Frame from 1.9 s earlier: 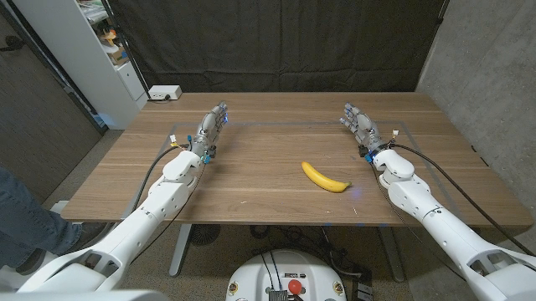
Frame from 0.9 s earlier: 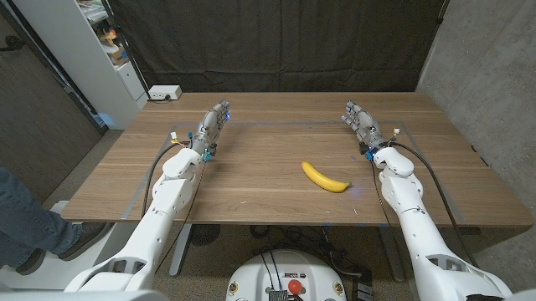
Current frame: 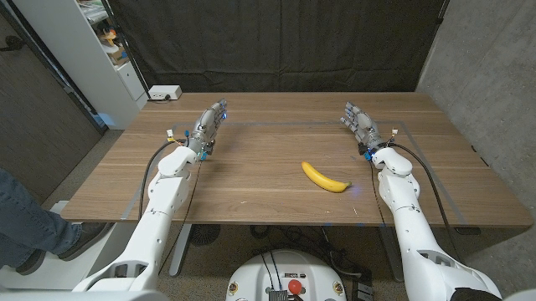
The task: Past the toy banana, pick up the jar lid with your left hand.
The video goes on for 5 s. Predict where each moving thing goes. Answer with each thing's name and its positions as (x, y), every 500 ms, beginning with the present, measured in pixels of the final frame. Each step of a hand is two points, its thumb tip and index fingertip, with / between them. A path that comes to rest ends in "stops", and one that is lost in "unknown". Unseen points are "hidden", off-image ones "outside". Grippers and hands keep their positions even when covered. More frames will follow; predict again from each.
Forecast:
left robot hand: (225, 105)/(224, 100) (224, 104)/(222, 99) (222, 102)/(221, 98) (219, 101)/(217, 97) (216, 100)/(214, 96) (213, 100)/(210, 96) (210, 99)/(207, 95) (209, 98)/(204, 94) (207, 97)/(202, 94) (205, 96)/(199, 93) (201, 95)/(194, 92)

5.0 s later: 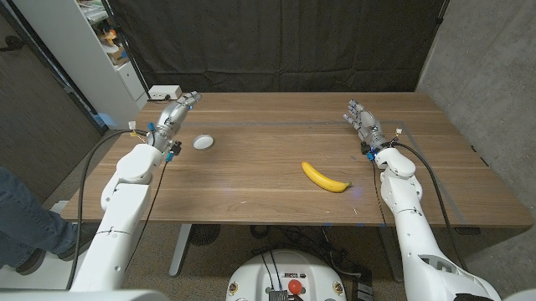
left robot hand: (201, 95)/(194, 92) (198, 96)/(190, 91) (195, 96)/(187, 90) (194, 96)/(184, 89) (192, 97)/(181, 87) (192, 97)/(180, 86) (190, 98)/(177, 85) (188, 98)/(175, 84) stops

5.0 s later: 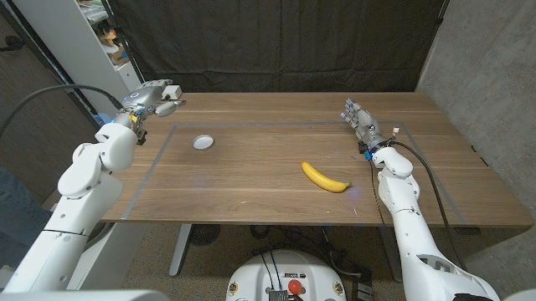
left robot hand: (186, 102)/(173, 82) (185, 105)/(172, 82) (188, 108)/(175, 84) (190, 111)/(177, 87) (193, 115)/(178, 90) (192, 117)/(180, 93) (192, 120)/(181, 95) (191, 124)/(180, 100) (191, 128)/(180, 104) (193, 132)/(182, 109) (195, 134)/(185, 111)

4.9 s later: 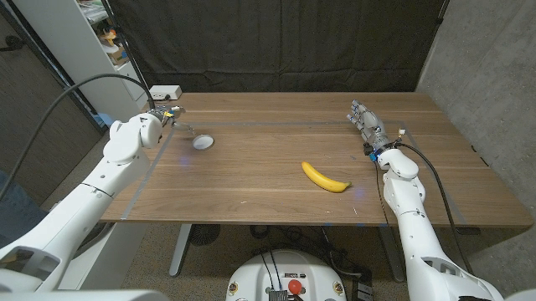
left robot hand: (195, 134)/(185, 110) (197, 135)/(187, 111) (199, 135)/(191, 114) (203, 138)/(194, 117) (206, 140)/(197, 120) (208, 143)/(200, 123) (210, 145)/(203, 126) (212, 147)/(204, 129) (213, 148)/(205, 131) stops

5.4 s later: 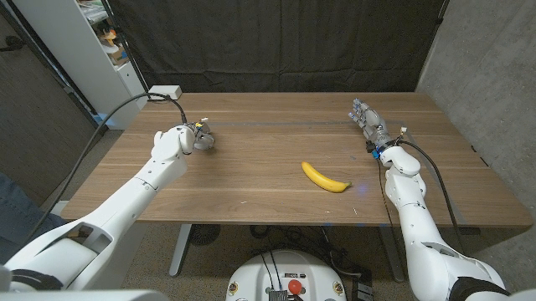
white jar lid: (203, 142) (203, 142) (203, 142) (204, 141) (204, 139) (204, 138) (203, 135) (202, 132) (201, 126) (200, 119) (201, 114)
left robot hand: (212, 148)/(209, 134) (212, 148)/(210, 134) (211, 149)/(211, 135) (211, 148)/(211, 135) (211, 146)/(211, 132) (211, 143)/(210, 130) (210, 141)/(210, 127) (210, 138)/(209, 124) (208, 132)/(209, 119) (208, 125)/(209, 113) (209, 120)/(209, 107)

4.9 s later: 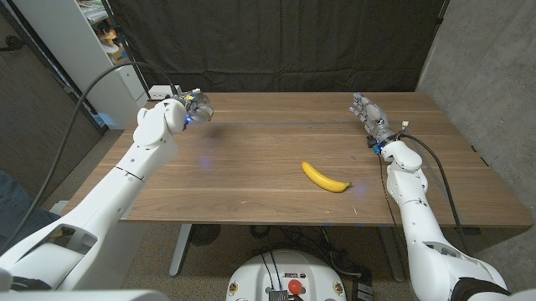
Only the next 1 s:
robot's left hand: (207, 112) (206, 106) (206, 101)

